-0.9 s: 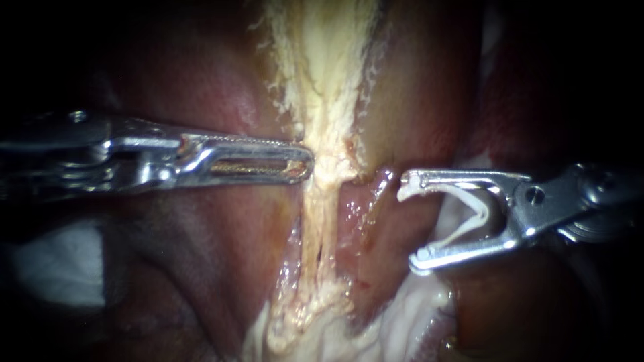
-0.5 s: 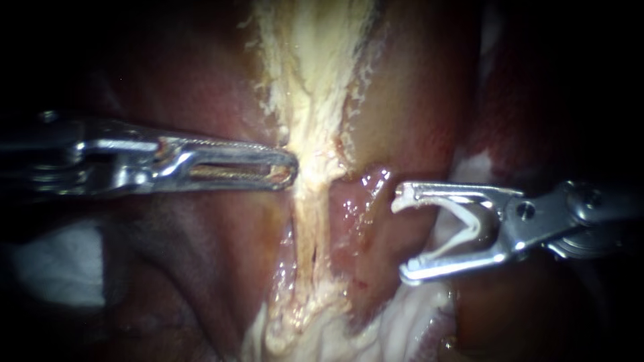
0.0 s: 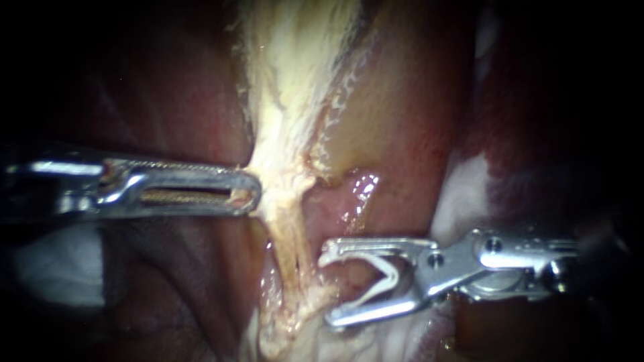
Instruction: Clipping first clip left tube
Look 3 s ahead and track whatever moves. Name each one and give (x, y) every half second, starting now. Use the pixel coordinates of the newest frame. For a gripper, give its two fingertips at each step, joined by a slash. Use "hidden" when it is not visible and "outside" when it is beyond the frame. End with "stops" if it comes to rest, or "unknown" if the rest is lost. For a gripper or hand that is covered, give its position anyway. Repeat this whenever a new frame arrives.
white surgical clip: (363, 281) (318, 297) (315, 285) (305, 282) (287, 302) (272, 314) (265, 313)
right gripper: (325, 245)/(328, 321) (282, 267)/(284, 336) (282, 255)/(280, 324) (276, 250)/(270, 319) (256, 272)/(258, 341) (240, 285)/(246, 352) (232, 287)/(238, 349)

